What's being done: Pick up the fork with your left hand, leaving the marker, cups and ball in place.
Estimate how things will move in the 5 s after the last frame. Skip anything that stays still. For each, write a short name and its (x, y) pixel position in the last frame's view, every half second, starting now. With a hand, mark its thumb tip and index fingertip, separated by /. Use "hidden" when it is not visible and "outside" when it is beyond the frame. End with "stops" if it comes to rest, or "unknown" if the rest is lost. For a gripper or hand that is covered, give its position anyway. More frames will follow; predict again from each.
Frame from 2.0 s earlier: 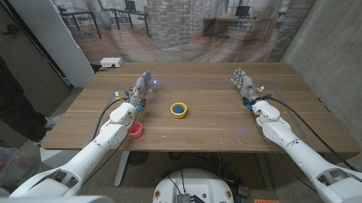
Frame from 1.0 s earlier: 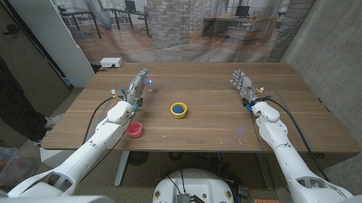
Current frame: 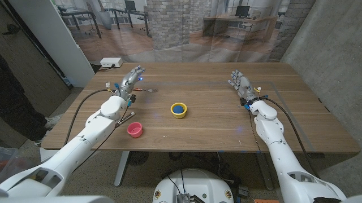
left robot hand: (142, 78)/(144, 69) (139, 76)/(143, 68) (135, 75)/(141, 67) (132, 72)/(139, 67) (130, 69)/(137, 67) (129, 67)/(135, 67) (129, 66)/(135, 68) (130, 66)/(135, 69) (130, 67)/(135, 71) (128, 69)/(131, 74) (127, 70)/(128, 75)

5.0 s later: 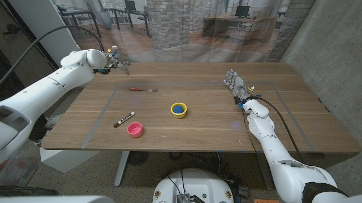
left robot hand: (127, 70)/(128, 75) (127, 71)/(128, 76) (127, 71)/(128, 77) (128, 73)/(128, 78) (127, 75)/(128, 80) (128, 77)/(128, 81) (128, 79)/(129, 82) (129, 81)/(130, 83) (128, 84)/(130, 84) (128, 85)/(130, 85) (128, 87)/(130, 86)

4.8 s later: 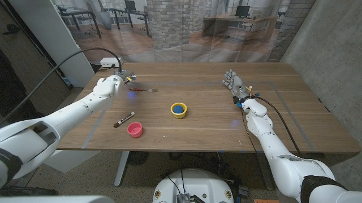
left robot hand: (127, 87)/(130, 86) (129, 88)/(131, 86) (130, 90)/(132, 87) stops

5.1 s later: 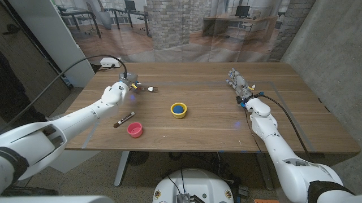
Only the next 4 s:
red-handled fork: (144, 89) (143, 86) (141, 82) (141, 78) (140, 75) (140, 72) (139, 69) (137, 66) (136, 63)
left robot hand: (132, 89)/(136, 86) (131, 87)/(134, 84) (129, 83)/(133, 80) (129, 80)/(132, 77) (128, 77)/(131, 73) (127, 74)/(131, 70) (126, 71)/(130, 68) (125, 68)/(128, 64) (123, 65)/(127, 61)

